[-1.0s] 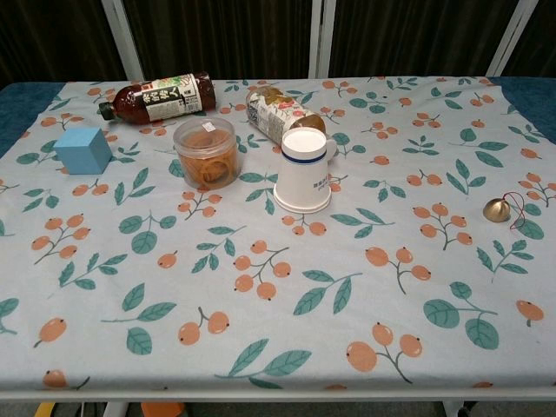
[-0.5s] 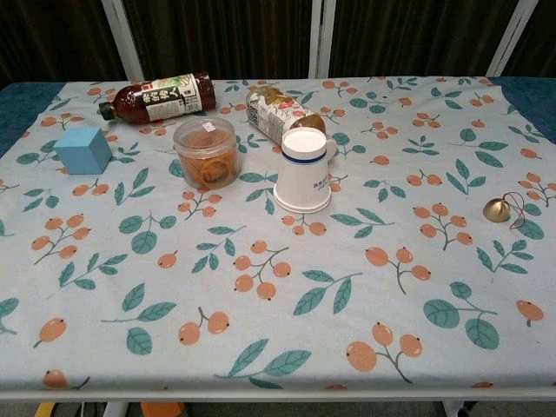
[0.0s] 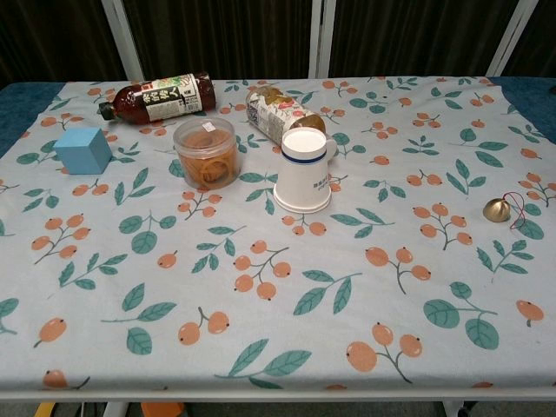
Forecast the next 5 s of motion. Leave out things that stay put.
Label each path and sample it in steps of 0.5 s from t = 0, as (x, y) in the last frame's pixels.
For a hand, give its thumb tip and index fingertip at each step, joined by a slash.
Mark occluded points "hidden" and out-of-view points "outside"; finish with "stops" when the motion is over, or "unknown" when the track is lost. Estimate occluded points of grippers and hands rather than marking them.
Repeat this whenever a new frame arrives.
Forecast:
small brass bell with red string: (498, 210) (498, 210) (498, 210) (498, 210) (498, 210) (498, 210) (496, 210) (495, 209) (498, 188) (510, 148) (529, 122)
five-fingered robot hand: outside (543, 200)/(488, 109) (529, 207)/(482, 153) (515, 209)/(482, 178) (511, 207)/(489, 185) (508, 205)/(496, 191) (505, 204)/(500, 194) (503, 201)/(500, 196) (507, 180)/(504, 175) (522, 138)/(519, 133) (544, 110)/(540, 105)

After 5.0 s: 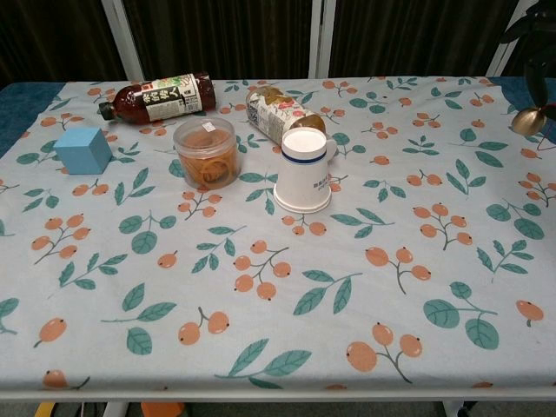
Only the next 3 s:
small brass bell with red string: (529, 122) (537, 149) (543, 149) (503, 184) (480, 202) (485, 208) (482, 208)
five-fingered robot hand: (544, 110)/(540, 105) (553, 139)/(549, 134) (554, 139)/(554, 133) (515, 174)/(512, 170) (491, 192)/(486, 189) (497, 201)/(492, 197) (526, 189)/(469, 107)

